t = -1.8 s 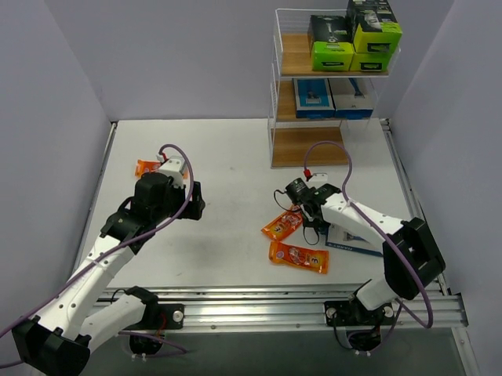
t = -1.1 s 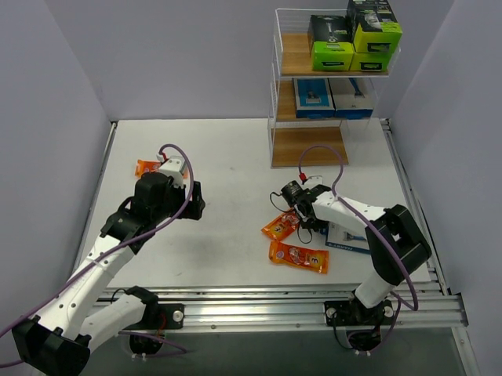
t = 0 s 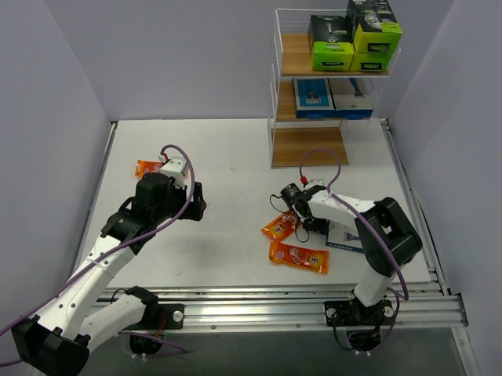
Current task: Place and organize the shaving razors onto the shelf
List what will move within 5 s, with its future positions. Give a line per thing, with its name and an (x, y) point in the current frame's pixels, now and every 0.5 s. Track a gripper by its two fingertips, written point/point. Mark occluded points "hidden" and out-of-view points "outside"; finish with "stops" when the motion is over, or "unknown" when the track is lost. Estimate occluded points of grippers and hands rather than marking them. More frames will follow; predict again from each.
blue and white razor box: (355, 234) (353, 232) (341, 222) (314, 211) (268, 196) (258, 198) (260, 206) (265, 214) stops
orange razor pack: (287, 220) (287, 220) (287, 220) (285, 219) (252, 220) (236, 222) (228, 225) stops
robot's right gripper: (320, 229)/(322, 229) (321, 228)/(321, 228) (308, 207)/(308, 207) (294, 191)/(294, 191) (265, 177)/(265, 177) (250, 178)/(250, 178) (283, 198)/(283, 198) (288, 210)/(296, 215) (298, 219)/(305, 225) (294, 219)/(302, 225) (291, 219)/(300, 225)

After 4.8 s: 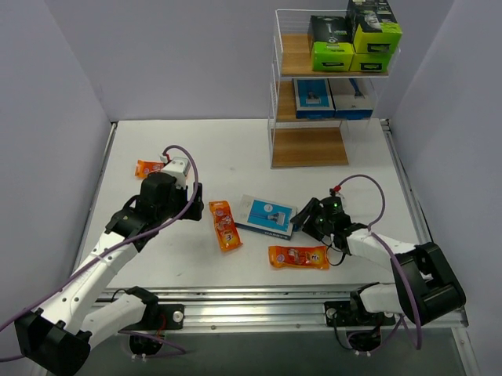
blue and white razor box: (267, 216) (267, 216) (267, 216) (267, 216) (269, 216) (273, 213) (276, 211) (278, 210) (284, 208) (297, 206) (298, 208)
robot's right gripper: (293, 220)/(301, 227) (291, 219)/(298, 224) (291, 219)/(293, 220) (292, 218)/(294, 220) (295, 216)/(296, 218) (299, 211)/(300, 212) (301, 208)/(302, 208) (303, 205)/(303, 205) (301, 196)/(301, 196) (301, 191)/(301, 191) (309, 192)/(309, 192)

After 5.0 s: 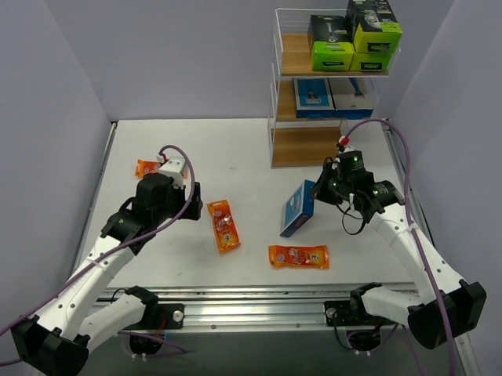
blue and white razor box: (298, 208) (299, 208) (299, 208) (301, 200) (303, 190) (306, 180) (302, 169) (297, 158) (287, 153) (283, 157) (279, 163)
robot's left gripper: (175, 199)/(202, 204) (175, 199)/(202, 204) (174, 198)/(201, 203) (174, 198)/(201, 203) (174, 198)/(201, 203) (175, 199)/(202, 203) (202, 190)/(223, 187) (239, 196)/(239, 176) (265, 187)/(259, 163) (278, 185)/(271, 160) (280, 185)/(272, 160)
robot's right gripper: (309, 192)/(309, 192) (311, 193)/(312, 194) (310, 194)/(311, 195) (310, 194)/(310, 194) (310, 186)/(310, 186) (315, 167)/(315, 167) (321, 154)/(321, 154) (324, 149)/(324, 149) (297, 153)/(297, 153) (291, 157)/(291, 157) (295, 166)/(295, 166)

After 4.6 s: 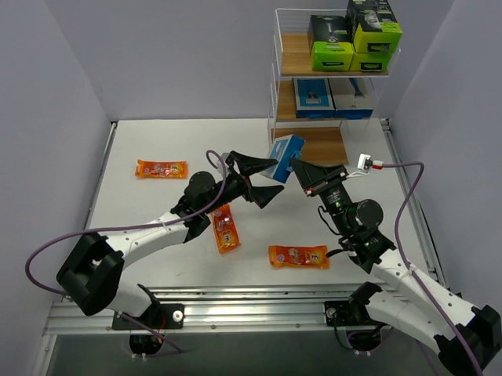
blue and white razor box: (283, 158) (277, 165) (267, 163) (255, 162) (249, 161) (252, 162) (254, 161) (256, 164) (258, 174) (265, 181) (285, 176)
robot's left gripper: (283, 186)/(277, 161) (272, 181)/(265, 159) (263, 174)/(260, 164) (236, 166)/(237, 158) (237, 168)/(239, 161) (241, 172)/(242, 165) (242, 169)/(243, 162) (245, 170)/(246, 163) (238, 181)/(245, 167) (210, 179)/(222, 166) (199, 177)/(216, 167)
robot's right gripper: (291, 158)/(291, 158) (299, 173)/(299, 173) (298, 181)/(298, 181) (291, 187)/(296, 190) (279, 188)/(284, 192) (270, 184)/(275, 188) (272, 182)/(274, 185) (273, 183)/(274, 185) (279, 187)/(280, 189) (283, 192)/(284, 195) (297, 195)/(297, 198)

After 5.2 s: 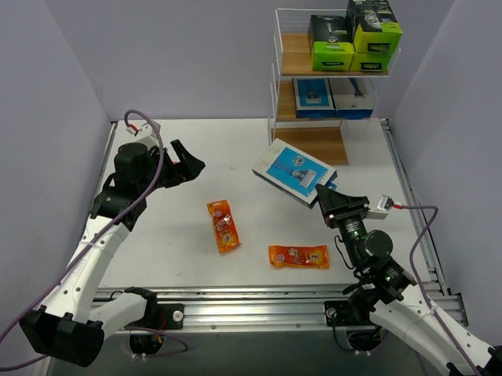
blue and white razor box: (295, 173) (332, 151) (350, 136) (350, 122) (349, 112) (351, 105) (353, 98) (354, 97) (349, 98) (345, 99) (342, 98)
robot's left gripper: (181, 170)/(204, 164) (171, 185)/(197, 181) (175, 186)/(201, 184) (177, 186)/(203, 186) (180, 188)/(206, 188) (181, 189)/(207, 189) (184, 191)/(209, 191) stops
robot's right gripper: (316, 185)/(316, 189) (358, 165)/(358, 169) (364, 151)/(365, 156) (361, 133)/(362, 139) (361, 123)/(361, 129) (363, 113)/(363, 119) (363, 103)/(363, 110) (364, 103)/(363, 109) (353, 105)/(354, 116) (344, 107)/(345, 119) (340, 111)/(340, 118)

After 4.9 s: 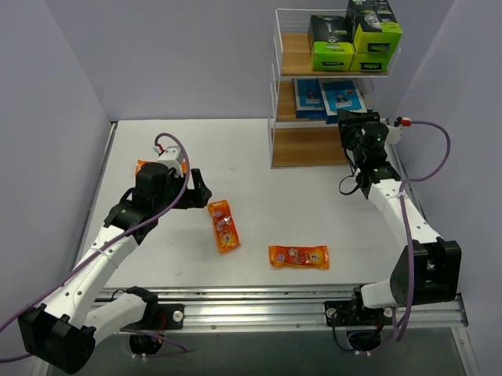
blue and white razor box: (342, 99) (341, 97) (342, 95) (343, 96) (340, 98) (339, 97) (338, 95) (339, 94) (342, 93) (351, 92) (355, 92)
robot's right gripper: (340, 111)/(340, 118) (343, 107)/(343, 114) (354, 102)/(353, 109) (356, 100)/(354, 107) (342, 106)/(341, 118) (335, 105)/(335, 118) (333, 109)/(333, 115) (334, 107)/(334, 114) (340, 103)/(339, 110) (344, 103)/(343, 110) (346, 104)/(345, 111)

